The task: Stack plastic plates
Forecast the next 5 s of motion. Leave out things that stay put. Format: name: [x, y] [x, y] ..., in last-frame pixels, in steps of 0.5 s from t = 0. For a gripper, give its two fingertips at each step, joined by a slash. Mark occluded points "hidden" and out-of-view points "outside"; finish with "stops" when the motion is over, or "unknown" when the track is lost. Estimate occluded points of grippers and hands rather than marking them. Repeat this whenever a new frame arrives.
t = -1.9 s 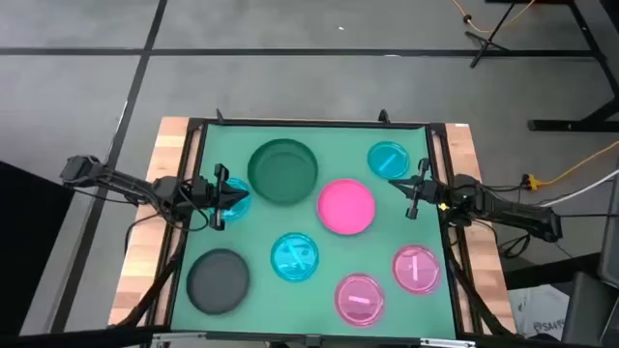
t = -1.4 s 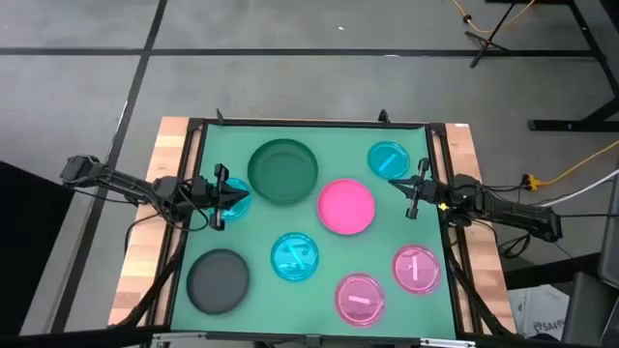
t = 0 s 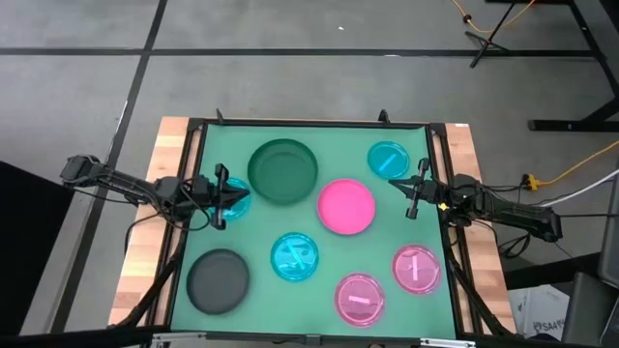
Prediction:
opaque pink plate: [346, 206] [346, 206] [346, 206] [346, 206] [346, 206] [346, 206] [346, 207] [346, 209] [352, 225] [347, 209] [310, 174]
robot's left gripper: [249, 192]/[249, 192] [241, 174]/[239, 183] [287, 154]/[290, 162] [314, 185]/[318, 189] [314, 212]/[321, 212] [320, 218]/[326, 217] [320, 220]/[326, 218] [322, 221]/[324, 220] [326, 228]/[326, 228] [323, 211]/[323, 210] [283, 168]/[283, 168]

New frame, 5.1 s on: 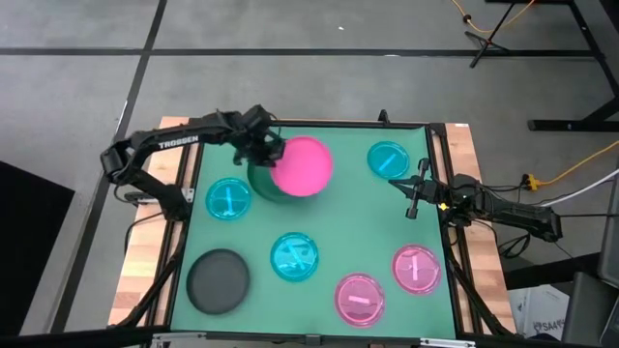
opaque pink plate: [301, 166] [295, 168] [289, 169] [285, 171] stops
robot's left gripper: [274, 166]/[274, 166] [257, 155]/[258, 155] [260, 163]/[260, 163] [258, 165]/[260, 165] [256, 164]/[261, 164] [259, 160]/[263, 162] [241, 186]/[244, 189] [237, 208]/[238, 213] [226, 242]/[227, 248] [223, 245]/[223, 251] [222, 246]/[222, 251]

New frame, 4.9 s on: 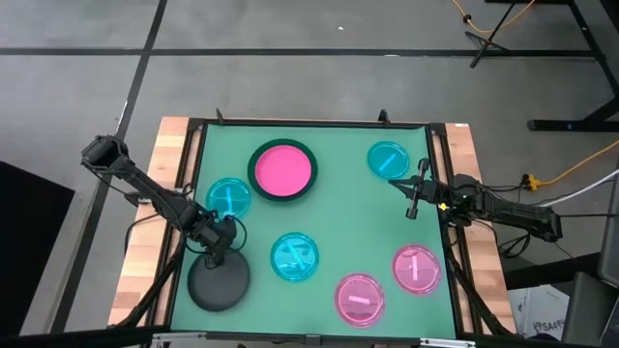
dark gray plate: [219, 279] [222, 285] [225, 291] [243, 290] [276, 252] [288, 193] [287, 182] [284, 173] stops
robot's left gripper: [222, 245]/[223, 250] [221, 247]/[222, 251] [222, 256]/[222, 256] [243, 257]/[243, 257] [266, 223]/[266, 223] [269, 174]/[269, 174] [258, 150]/[259, 150] [258, 159]/[259, 159] [257, 159]/[259, 160] [256, 158]/[260, 159] [261, 155]/[263, 157]

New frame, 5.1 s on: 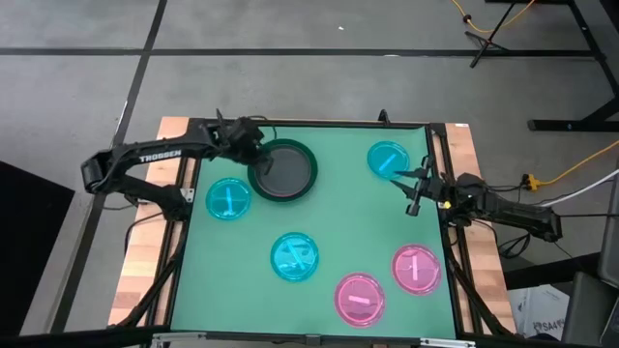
translucent blue plate: [388, 159] [388, 159] [388, 159] [388, 159] [388, 159] [388, 159] [387, 159] [386, 158] [385, 158] [378, 155] [359, 140]
robot's left gripper: [267, 158]/[269, 160] [291, 175]/[293, 178] [294, 176]/[295, 179] [295, 175]/[296, 178] [295, 175]/[296, 178] [294, 175]/[296, 178] [294, 175]/[296, 178] [294, 175]/[296, 178] [294, 175]/[296, 178] [294, 175]/[296, 178] [290, 173]/[292, 176]
robot's right gripper: [392, 179]/[394, 172] [389, 166]/[392, 158] [381, 167]/[383, 159] [377, 173]/[378, 167] [378, 177]/[379, 170] [381, 179]/[381, 173] [381, 179]/[382, 173] [382, 177]/[382, 175] [382, 176]/[382, 176] [379, 174]/[379, 174] [361, 153]/[361, 153]

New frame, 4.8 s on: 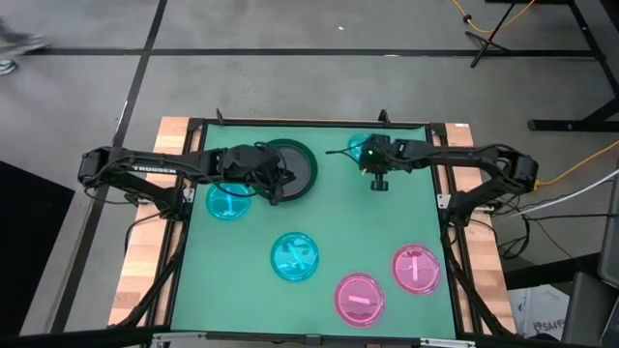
translucent blue plate: [368, 151] [345, 124] [309, 127] [286, 139] [281, 156] [280, 165] stops
robot's left gripper: [294, 174]/[295, 177] [279, 174]/[280, 178] [268, 184]/[268, 188] [266, 197]/[266, 201] [266, 200]/[265, 204] [266, 200]/[265, 204] [266, 200]/[265, 204] [266, 200]/[265, 204] [266, 200]/[265, 204] [266, 200]/[265, 204] [266, 192]/[267, 196]
robot's right gripper: [369, 164]/[369, 164] [348, 143]/[348, 143] [318, 142]/[318, 142] [294, 158]/[294, 158] [294, 171]/[294, 171] [294, 178]/[294, 178] [294, 178]/[294, 178] [294, 179]/[294, 177] [296, 180]/[295, 178] [296, 180]/[295, 178] [302, 181]/[301, 179]

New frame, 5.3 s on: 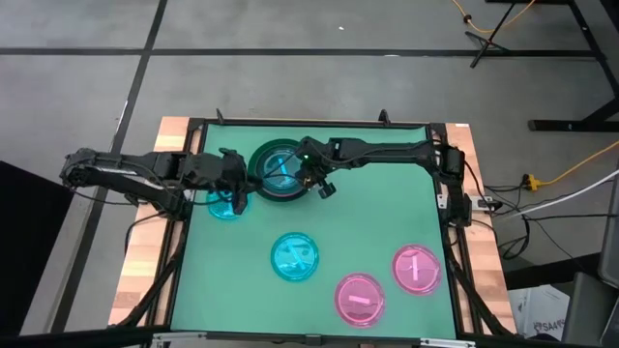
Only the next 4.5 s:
robot's left gripper: [262, 181]/[263, 185] [244, 168]/[246, 171] [226, 159]/[229, 162] [228, 161]/[230, 164] [230, 171]/[232, 174] [227, 172]/[228, 176] [226, 177]/[227, 180] stops
robot's right gripper: [302, 179]/[301, 177] [312, 183]/[311, 181] [328, 212]/[327, 210] [347, 232]/[346, 229] [353, 245]/[351, 242] stops

